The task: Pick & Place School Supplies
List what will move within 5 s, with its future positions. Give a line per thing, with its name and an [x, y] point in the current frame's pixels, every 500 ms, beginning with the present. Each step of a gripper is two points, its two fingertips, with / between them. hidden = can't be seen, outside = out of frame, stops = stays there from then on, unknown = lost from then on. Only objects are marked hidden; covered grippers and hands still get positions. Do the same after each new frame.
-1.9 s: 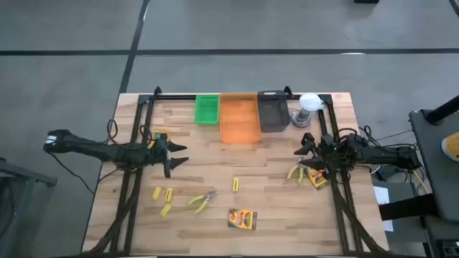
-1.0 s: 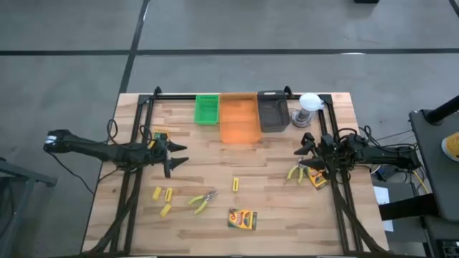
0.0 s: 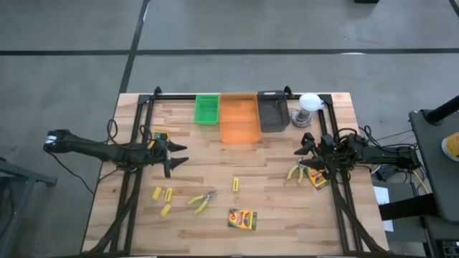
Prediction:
robot's left gripper: [186, 148]/[188, 158] [186, 148]/[188, 158] [186, 148]/[188, 158] [186, 148]/[188, 158] [182, 152]/[185, 160] [178, 148]/[181, 155] [162, 160]/[170, 164] [162, 174]/[173, 176] [164, 182]/[174, 185] [165, 190]/[175, 193] [166, 193]/[176, 196]

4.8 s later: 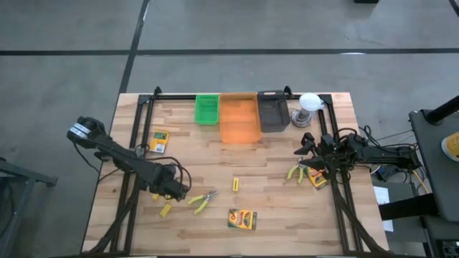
yellow eraser with dark label: [169, 195] [169, 195] [169, 195] [168, 195] [167, 190] [164, 179] hidden hidden [203, 107] stops
robot's left gripper: [165, 192]/[175, 195] [166, 195]/[176, 197] [167, 195]/[174, 197] [169, 196]/[172, 197] [171, 192]/[175, 193] [173, 172]/[177, 173] [184, 146]/[188, 146] [193, 120]/[197, 120] [198, 106]/[202, 106] stops

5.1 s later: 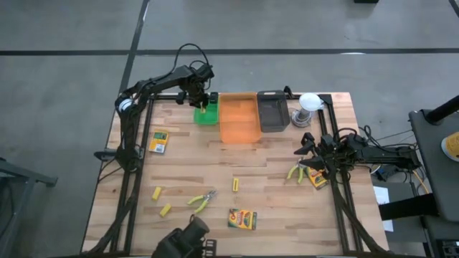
robot's left gripper: [200, 107]/[204, 107] [204, 107]/[208, 107] [204, 110]/[207, 110] [202, 112]/[205, 112] [201, 114]/[204, 114] [202, 114]/[205, 114] [201, 114]/[206, 114] [206, 106]/[211, 106] [209, 94]/[214, 95] [200, 86]/[206, 88] [191, 102]/[196, 106]

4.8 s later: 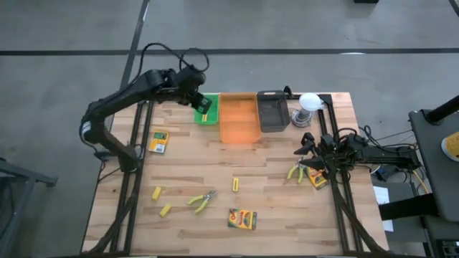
robot's left gripper: [192, 96]/[197, 99] [191, 115]/[196, 119] [187, 145]/[191, 150] [168, 162]/[174, 166] [152, 171]/[158, 173] [149, 181]/[155, 183] [151, 192]/[157, 193] [155, 194]/[161, 195] [156, 195]/[161, 196] [156, 195]/[161, 196] [163, 192]/[167, 192]

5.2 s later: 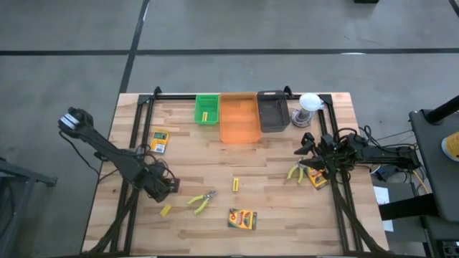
plain yellow eraser: hidden hidden hidden [181, 129] [193, 107] [201, 97] [205, 95] hidden hidden hidden hidden
robot's left gripper: [166, 189]/[170, 189] [176, 176]/[179, 176] [180, 148]/[182, 149] [178, 126]/[181, 127] [191, 104]/[195, 106] [200, 96]/[204, 97] [204, 96]/[208, 97] [206, 99]/[210, 99] [202, 102]/[206, 102] [205, 110]/[209, 110] [204, 113]/[208, 113]

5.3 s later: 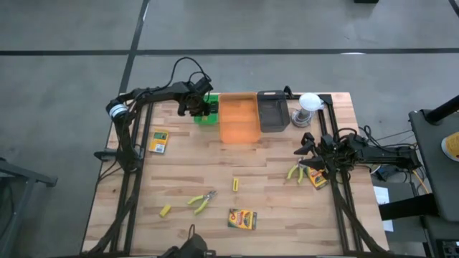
robot's left gripper: [203, 114]/[207, 114] [202, 115]/[207, 114] [213, 97]/[218, 97] [218, 87]/[223, 90] [205, 120]/[209, 123] [198, 150]/[200, 156] [183, 175]/[184, 182] [175, 196]/[177, 201] [161, 215]/[166, 219] [160, 212]/[166, 214] [161, 212]/[167, 214]

